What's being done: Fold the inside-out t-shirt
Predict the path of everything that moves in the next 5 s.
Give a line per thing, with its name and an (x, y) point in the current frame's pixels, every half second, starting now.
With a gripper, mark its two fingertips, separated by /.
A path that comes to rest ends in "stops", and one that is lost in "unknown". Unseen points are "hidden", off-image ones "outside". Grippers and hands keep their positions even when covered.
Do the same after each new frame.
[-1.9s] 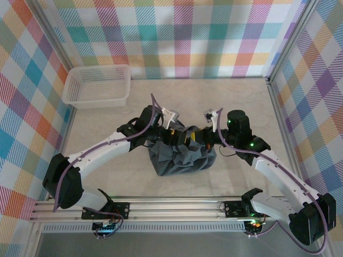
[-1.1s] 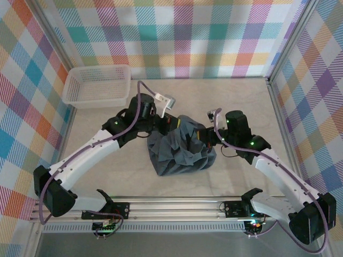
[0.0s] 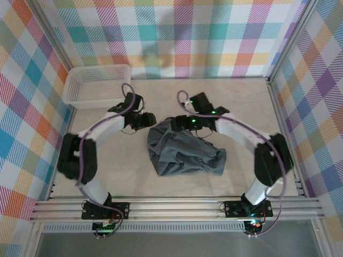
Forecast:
grey-blue t-shirt: (182, 152) (179, 144) (138, 121) (138, 127) (138, 132) (155, 133) (163, 135) (164, 148) (165, 154) stops
robot's left gripper: (146, 125)/(154, 122) (154, 113)/(154, 113) (136, 123)/(137, 123) (125, 140)/(125, 140) (118, 134)/(118, 133) (126, 126)/(126, 126) (128, 104)/(128, 104) (138, 130)/(143, 127) (140, 145)/(150, 142) (143, 156)/(143, 156) (150, 140)/(158, 142)
robot's right gripper: (173, 126)/(185, 125) (176, 117)/(176, 117) (217, 134)/(217, 134) (166, 137)/(176, 134) (157, 130)/(157, 130) (186, 104)/(186, 104) (202, 102)/(202, 102) (184, 124)/(192, 123) (165, 147)/(171, 143) (171, 134)/(171, 134) (172, 129)/(172, 129)

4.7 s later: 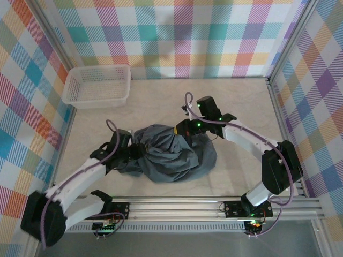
robot's left gripper: (137, 151)/(144, 149) (159, 140)/(169, 143) (170, 129)/(170, 129) (164, 128)/(165, 128) (161, 144)/(169, 144) (159, 134)/(163, 133) (169, 134)/(174, 136) (167, 126)/(167, 126) (166, 124)/(170, 123) (178, 142)/(183, 141) (184, 141)/(184, 141)
robot's right gripper: (175, 131)/(175, 131) (170, 127)/(170, 127) (177, 123)/(177, 123) (186, 127)/(193, 128) (180, 146)/(182, 147) (179, 136)/(179, 136) (174, 132)/(175, 132) (180, 132)/(180, 132) (186, 143)/(186, 143) (185, 142)/(185, 142) (185, 140)/(186, 140)

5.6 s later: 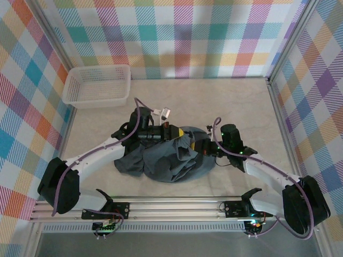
robot's left gripper: (183, 133)/(183, 133) (182, 126)/(182, 126) (174, 140)/(179, 140) (162, 142)/(171, 142) (172, 141)/(181, 144) (173, 135)/(174, 136) (174, 138)/(180, 140) (181, 135)/(181, 135) (182, 131)/(182, 131) (184, 137)/(184, 137) (183, 137)/(184, 137)
robot's right gripper: (192, 146)/(192, 146) (198, 151)/(202, 152) (191, 149)/(200, 147) (183, 144)/(183, 144) (181, 136)/(181, 136) (182, 137)/(182, 137) (186, 132)/(186, 132) (191, 129)/(191, 129) (205, 132)/(209, 135) (191, 142)/(200, 135) (189, 142)/(200, 129)

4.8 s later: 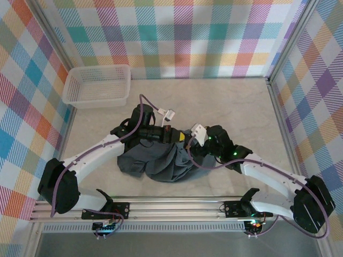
robot's left gripper: (184, 137)/(184, 137) (183, 137)/(184, 137) (174, 138)/(176, 139) (171, 138)/(181, 147) (176, 129)/(183, 134) (187, 131)/(187, 131) (177, 128)/(177, 128) (174, 128)/(175, 128) (175, 127)/(176, 127) (174, 127)/(174, 128) (171, 127)/(174, 128)
robot's right gripper: (188, 146)/(200, 133) (196, 133)/(204, 125) (196, 138)/(196, 138) (196, 131)/(196, 131) (192, 134)/(192, 134) (190, 136)/(199, 132) (204, 133)/(207, 133) (195, 142)/(201, 141) (195, 129)/(195, 129) (205, 131)/(205, 131) (207, 135)/(207, 135)

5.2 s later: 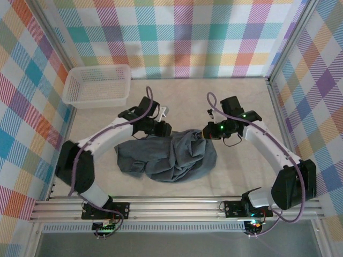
grey-blue t-shirt: (168, 155) (169, 155) (169, 154) (169, 154) (170, 152) (171, 151) (170, 153) (169, 155) (169, 155) (174, 155) (180, 155)
robot's left gripper: (165, 131)/(170, 132) (172, 124)/(179, 125) (171, 131)/(173, 131) (173, 130)/(179, 129) (180, 129)/(183, 129) (174, 111)/(174, 111) (176, 127)/(176, 127) (131, 141)/(139, 139) (158, 158)/(166, 158) (161, 160)/(161, 160) (158, 156)/(165, 154)
robot's right gripper: (203, 136)/(203, 136) (199, 133)/(199, 133) (200, 124)/(200, 124) (201, 125)/(201, 125) (201, 125)/(201, 125) (213, 135)/(213, 135) (212, 140)/(212, 140) (202, 141)/(205, 141) (194, 152)/(200, 151) (196, 159)/(206, 159) (207, 153)/(217, 154)

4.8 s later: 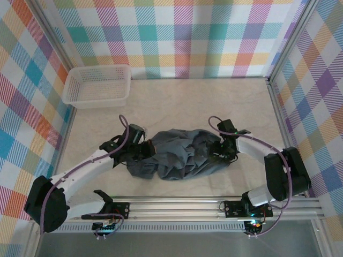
grey-blue t-shirt: (179, 154) (181, 155) (181, 155) (181, 155) (181, 155) (181, 155) (181, 154) (183, 148) (185, 150) (184, 148) (183, 136)
robot's left gripper: (154, 151)/(154, 151) (174, 163)/(184, 164) (175, 160)/(175, 160) (165, 151)/(165, 151) (168, 149)/(168, 149) (168, 149)/(168, 149) (153, 140)/(158, 138) (124, 147)/(135, 141) (123, 170)/(131, 165) (132, 170)/(135, 166) (130, 143)/(130, 143)
robot's right gripper: (212, 154)/(222, 156) (189, 148)/(198, 148) (187, 146)/(187, 146) (184, 135)/(189, 134) (176, 168)/(177, 156) (175, 154)/(175, 151) (174, 147)/(174, 147) (208, 103)/(208, 103) (208, 115)/(208, 115) (205, 117)/(205, 117) (212, 102)/(212, 102)

